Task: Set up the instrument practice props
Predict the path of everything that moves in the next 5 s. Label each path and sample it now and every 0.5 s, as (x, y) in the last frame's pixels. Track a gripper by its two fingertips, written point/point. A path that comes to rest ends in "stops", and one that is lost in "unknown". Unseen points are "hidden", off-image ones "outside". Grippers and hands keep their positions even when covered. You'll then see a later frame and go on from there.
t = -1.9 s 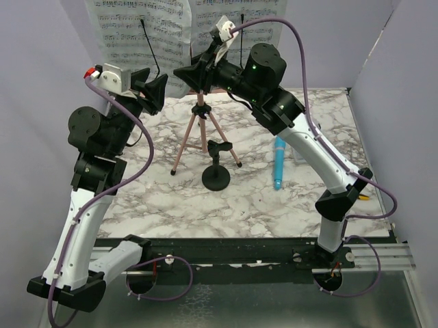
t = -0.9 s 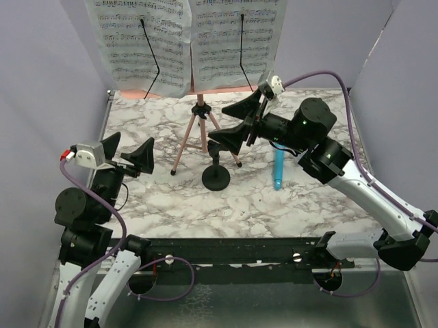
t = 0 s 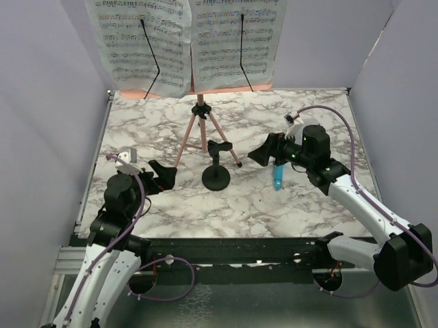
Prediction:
robot's left gripper: (154, 172)/(175, 168) (160, 170)/(182, 166) (158, 172)/(180, 169) (159, 172)/(181, 169) (166, 168)/(187, 168) (182, 156)/(200, 167) (205, 153)/(220, 167) (199, 138)/(218, 155) (208, 137)/(223, 159) (215, 139)/(224, 155) (219, 142)/(224, 154)
robot's right gripper: (249, 154)/(264, 151) (270, 155)/(290, 159) (273, 146)/(289, 149) (271, 153)/(281, 155) (272, 158)/(279, 158) (267, 151)/(273, 151) (270, 155)/(275, 151) (270, 159)/(275, 153) (268, 161)/(272, 155) stops

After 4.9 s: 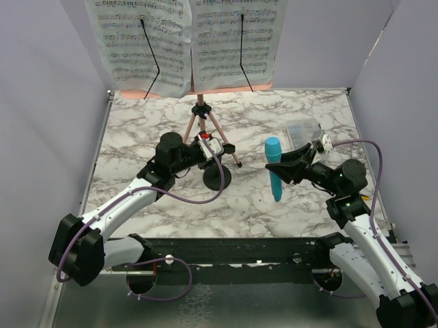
blue toy microphone: (274, 168) (276, 165) (277, 163) (275, 166) (272, 172) (267, 173) (262, 174) (257, 176) (253, 179) (253, 181) (253, 183)
black microphone stand: (218, 169) (223, 187) (227, 202) (227, 206) stops
robot's left gripper: (218, 141)/(224, 153) (218, 150)/(224, 162) (229, 169)/(234, 181) (229, 165)/(237, 188) (226, 172)/(231, 197) (229, 181)/(231, 201) (229, 189)/(230, 193) stops
robot's right gripper: (268, 162)/(271, 156) (269, 160)/(272, 153) (271, 159)/(274, 152) (269, 162)/(271, 155) (266, 170)/(267, 161) (262, 172)/(263, 163) (257, 172)/(258, 164) (250, 175)/(251, 166) (246, 179)/(248, 169) (244, 179)/(246, 170) (246, 183)/(249, 174)

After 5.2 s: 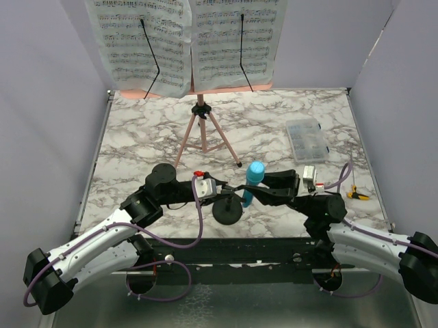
robot's left gripper: (229, 187)/(230, 194) (228, 188)/(229, 195) (227, 187)/(228, 195) (223, 178)/(228, 205) (221, 178)/(227, 206) (218, 175)/(228, 201) (204, 163)/(221, 184) (196, 158)/(217, 171) (172, 153)/(193, 154) (152, 165)/(169, 158) (126, 171)/(144, 158)
robot's right gripper: (245, 183)/(248, 173) (241, 183)/(244, 174) (239, 182)/(242, 173) (238, 181)/(242, 172) (235, 187)/(243, 167) (236, 193)/(247, 168) (250, 202)/(261, 178) (251, 197)/(266, 181) (270, 172)/(286, 170) (284, 157)/(299, 163) (308, 149)/(327, 158)

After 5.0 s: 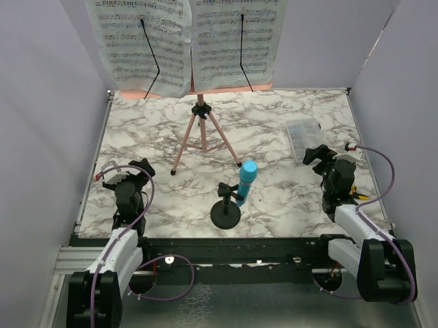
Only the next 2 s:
robot's left gripper: (125, 171)/(143, 158) (131, 165)/(153, 160) (140, 158)/(162, 157) (136, 155)/(158, 152) (138, 153)/(160, 151)
robot's right gripper: (308, 148)/(328, 158) (316, 158)/(338, 167) (309, 151)/(332, 156) (306, 147)/(329, 150) (305, 148)/(329, 150)

